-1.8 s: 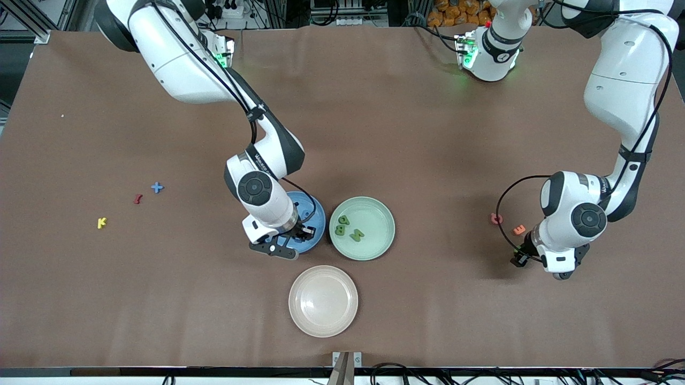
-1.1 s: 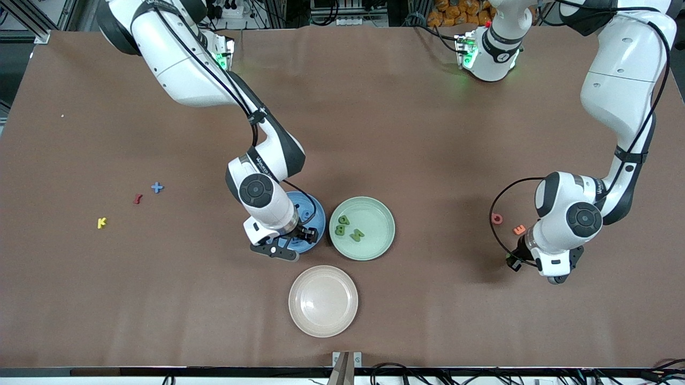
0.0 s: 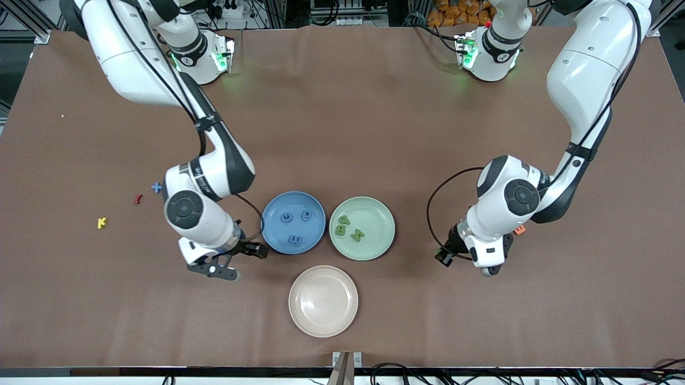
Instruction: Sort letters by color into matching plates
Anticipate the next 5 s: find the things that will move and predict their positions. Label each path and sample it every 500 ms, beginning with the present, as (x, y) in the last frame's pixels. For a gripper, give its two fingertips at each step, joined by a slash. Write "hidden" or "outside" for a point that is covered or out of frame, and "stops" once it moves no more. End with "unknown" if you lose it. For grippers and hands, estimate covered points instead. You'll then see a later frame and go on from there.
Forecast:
green letter: (441, 255) (424, 251) (406, 244) (386, 231) (372, 222) hidden hidden hidden hidden hidden hidden
robot's left gripper: (439, 259)/(443, 252) (421, 256)/(424, 249) (402, 249)/(405, 241) (388, 240)/(391, 232) (370, 226)/(374, 219) (369, 225)/(373, 219) (363, 220)/(368, 214) (365, 220)/(369, 214) (354, 230)/(358, 224) (347, 228)/(351, 223) (343, 227)/(348, 221)
robot's right gripper: (233, 249)/(263, 255) (189, 243)/(218, 251) (148, 229)/(178, 235) (126, 208)/(155, 213) (118, 193)/(145, 201) (112, 178)/(137, 188) (122, 177)/(142, 190) (131, 178)/(150, 191) (139, 178)/(157, 191) (144, 178)/(161, 192) (149, 180)/(163, 191)

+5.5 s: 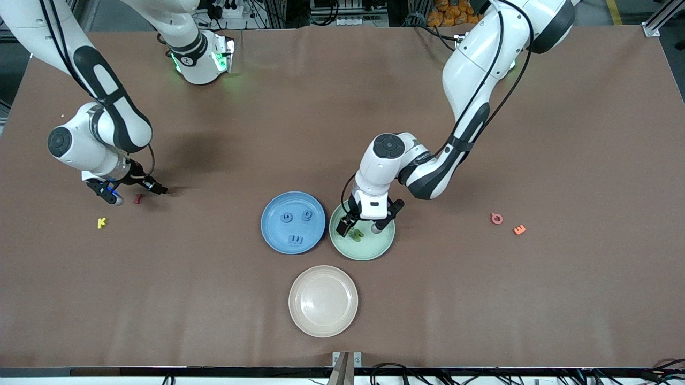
blue letter X: hidden hidden hidden (157, 187) (157, 190) (156, 197) (153, 207) (167, 214) (200, 224) (234, 234) (261, 238)
robot's left gripper: (343, 235)/(358, 219) (352, 238)/(374, 224) (378, 243)/(403, 231) (428, 242)/(456, 232) (437, 235)/(463, 221) (441, 231)/(466, 217) (465, 240)/(491, 227) (512, 251)/(540, 242) (509, 248)/(538, 241) (494, 243)/(523, 238) (493, 231)/(524, 225)
robot's right gripper: (152, 180)/(165, 190) (155, 182)/(164, 189) (156, 183)/(164, 189) (156, 184)/(163, 189) (157, 185)/(164, 189) (153, 193)/(163, 195) (149, 206)/(159, 205) (162, 217)/(173, 215) (191, 227)/(202, 226) (228, 237)/(240, 237) (263, 238)/(274, 239)

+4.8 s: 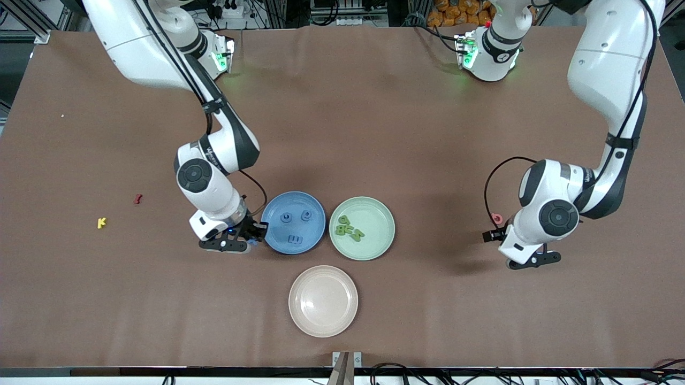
blue letter X: (254, 240) (271, 236) (289, 233) (303, 230) stops
robot's left gripper: (492, 237)/(521, 231) (506, 217)/(538, 211) (512, 192)/(544, 187) (524, 190)/(556, 184) (541, 186)/(577, 181) (540, 180)/(577, 176) (537, 182)/(575, 181) (541, 161)/(582, 161) (565, 152)/(609, 152) (559, 154)/(603, 154) (559, 154)/(602, 155)
robot's right gripper: (250, 238)/(261, 239) (281, 235)/(291, 236) (295, 230)/(306, 231) (292, 229)/(312, 231) (285, 230)/(313, 233) (257, 243)/(286, 243) (191, 252)/(222, 250) (126, 258)/(160, 255) (77, 244)/(114, 243) (41, 211)/(82, 211) (15, 171)/(61, 170)

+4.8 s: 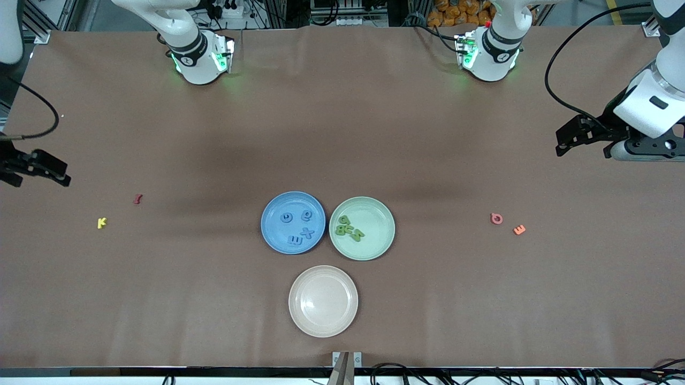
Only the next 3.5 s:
robot's right gripper: (24, 184)/(68, 184) (10, 155)/(57, 154) (22, 151)/(67, 151) (24, 150)/(69, 152) (23, 150)/(67, 153) stops

